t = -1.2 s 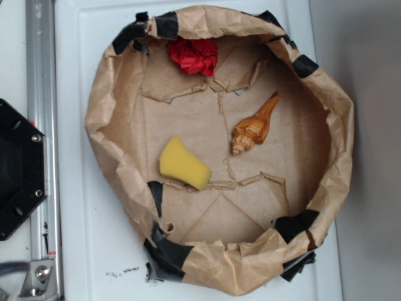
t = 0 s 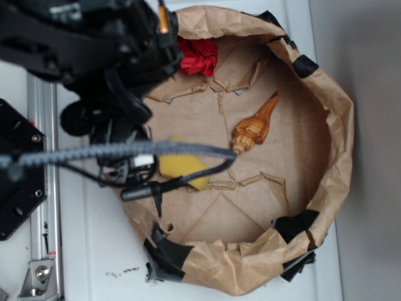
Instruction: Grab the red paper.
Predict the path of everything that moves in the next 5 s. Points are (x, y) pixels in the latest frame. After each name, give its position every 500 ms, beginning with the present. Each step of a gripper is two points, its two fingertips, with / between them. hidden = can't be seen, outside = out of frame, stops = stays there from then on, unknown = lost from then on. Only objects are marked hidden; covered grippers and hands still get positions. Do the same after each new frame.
crumpled red paper: (194, 56) hidden hidden hidden hidden hidden (182, 65) hidden (183, 65) stops
robot's right gripper: (132, 71)/(142, 155) (136, 71)/(145, 155) (227, 93)/(193, 154) (235, 95)/(184, 119) (241, 58)/(191, 80) (216, 43)/(166, 67) (201, 40)/(167, 59) (203, 58)/(184, 74) (265, 123)/(258, 140) (257, 121)/(245, 150) (257, 88)/(205, 125)

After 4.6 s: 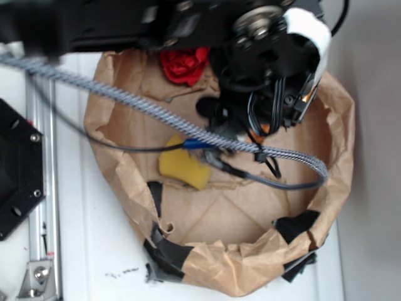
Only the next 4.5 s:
robot's right gripper: (260, 107)/(239, 140) (247, 86)/(191, 121) (229, 70)/(176, 99) (226, 72)/(178, 94) (215, 57)/(169, 82) (208, 51)/(162, 77) (201, 35)/(154, 64) (199, 32)/(163, 56) (195, 35)/(168, 54) (200, 48)/(179, 68)

